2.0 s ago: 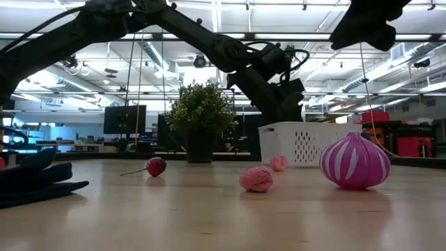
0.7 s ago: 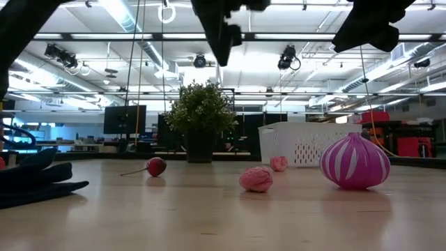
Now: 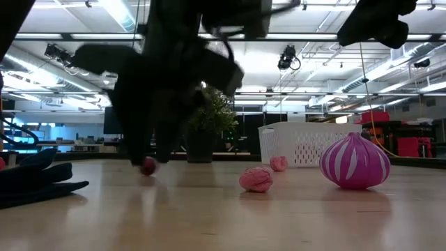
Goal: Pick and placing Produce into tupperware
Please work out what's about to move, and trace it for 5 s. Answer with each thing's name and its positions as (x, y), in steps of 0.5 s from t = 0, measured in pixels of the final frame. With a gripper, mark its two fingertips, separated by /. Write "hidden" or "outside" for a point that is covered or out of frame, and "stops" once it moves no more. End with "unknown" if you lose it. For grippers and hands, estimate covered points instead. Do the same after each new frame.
red radish with thin root: (148, 166) (105, 165) (105, 165) (105, 165) (104, 165) (111, 164) (150, 149) hidden hidden hidden hidden
robot's left gripper: (162, 162)/(138, 165) (150, 165)/(136, 169) (124, 153)/(109, 157) (105, 160)/(87, 169) (104, 169)/(92, 178) (101, 174)/(99, 176) (164, 143)/(163, 145) (279, 81)/(282, 81) (309, 94)/(312, 92) (310, 122)/(316, 120) (302, 126)/(312, 123)
robot's right gripper: (340, 37)/(341, 45) (343, 38)/(344, 46) (344, 38)/(344, 46) (350, 38)/(349, 46) (353, 39)/(351, 46) (353, 39)/(351, 46) (353, 38)/(350, 45) (365, 19)/(362, 28) (371, 24)/(367, 32) stops

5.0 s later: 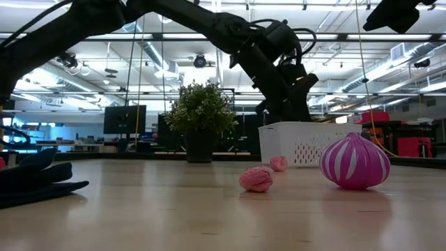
purple striped onion: (355, 162) (355, 162) (355, 162) (355, 162) (355, 162) (355, 162) (355, 162) (351, 162) (353, 161) (354, 161) (353, 130)
robot's left gripper: (302, 126)/(312, 123) (320, 83)/(329, 77) (393, 26)/(416, 4) (264, 84)/(268, 77) (189, 88)/(183, 86) (206, 67)/(202, 66) outside outside stops
robot's right gripper: (369, 23)/(365, 29) (369, 23)/(365, 30) (369, 23)/(365, 30) (392, 41)/(385, 49) (428, 78)/(409, 87) (423, 97)/(383, 108) (398, 111)/(357, 123) (359, 140)/(336, 146) (360, 157)/(335, 160) (362, 176)/(337, 173) (361, 158)/(339, 160)

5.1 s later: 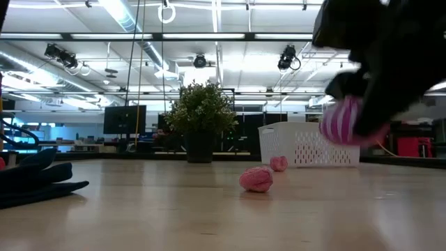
purple striped onion: (353, 122) (320, 79) (307, 88) hidden hidden (316, 124) hidden hidden hidden hidden hidden
robot's right gripper: (358, 133)/(337, 141) (296, 57)/(302, 61) (298, 106)/(306, 107) (305, 148)/(313, 146) (310, 142)/(316, 141) (309, 127)/(315, 127) (310, 136)/(316, 136) (317, 143)/(325, 142) (327, 88)/(334, 99) (346, 82)/(341, 104) (374, 95)/(363, 118)

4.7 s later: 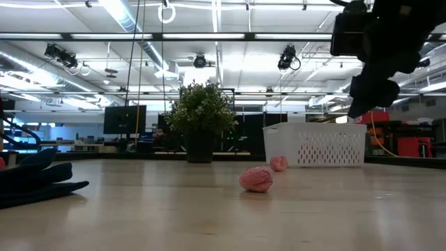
small red produce piece: (0, 164) (0, 164) (0, 164) (0, 164) (0, 164) (2, 164) (2, 163) (48, 146) (158, 103) (246, 62) (296, 86)
robot's left gripper: outside outside (60, 75)/(57, 67) (14, 139)/outside outside outside outside (23, 167)/(14, 168) (161, 116)/(163, 112) (247, 55)/(252, 46) (300, 84)/(308, 78)
robot's right gripper: (358, 93)/(352, 115) (377, 95)/(365, 117) (368, 98)/(356, 116) (364, 98)/(352, 116) (358, 99)/(348, 115) (358, 99)/(348, 115) (358, 99)/(348, 115) (352, 100)/(344, 114) (366, 108)/(361, 124) outside/(425, 137) outside/(428, 135)

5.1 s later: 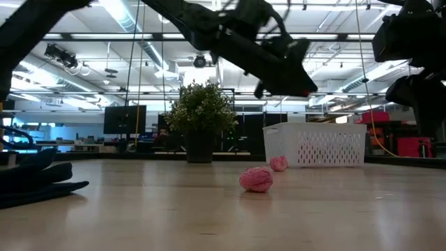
pink wrinkled produce ball: (279, 164) (279, 164) (279, 164) (279, 164) (279, 164) (279, 164) (281, 147) (290, 119) (316, 85) (323, 116) hidden
robot's left gripper: (308, 93)/(317, 88) (312, 130)/(322, 128) (313, 97)/(324, 93) (273, 16)/(278, 7) outside (246, 0)/outside (246, 0)/outside (244, 2)/outside (244, 3)/outside (242, 21)/(246, 13) (242, 25)/(246, 17)
robot's right gripper: outside/(427, 134) (441, 120)/(413, 133) (392, 118)/(379, 125) (334, 118)/(334, 125) (280, 149)/(288, 145) (275, 158)/(285, 155) (280, 167)/(286, 164) (290, 113)/(290, 113) (321, 88)/(322, 88) (324, 122)/(325, 122) (314, 142)/(317, 141)

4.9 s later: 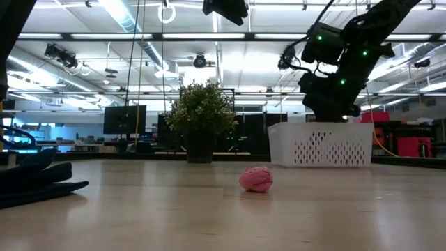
red radish with thin root: hidden hidden hidden hidden hidden hidden hidden (445, 120) (336, 74) hidden hidden
robot's left gripper: (242, 25)/(246, 17) (242, 24)/(247, 16) (244, 10)/outside (229, 21)/(234, 2) (215, 84)/(219, 76) (217, 87)/(221, 81) (217, 87)/(221, 81) (219, 88)/(221, 82) (226, 91)/(230, 87) (236, 92)/(241, 87) (237, 92)/(242, 87)
robot's right gripper: (315, 142)/(317, 141) (309, 124)/(314, 124) (350, 65)/(346, 78) outside outside outside outside outside (333, 79)/(333, 79) (323, 112)/(327, 111) (331, 146)/(335, 145)

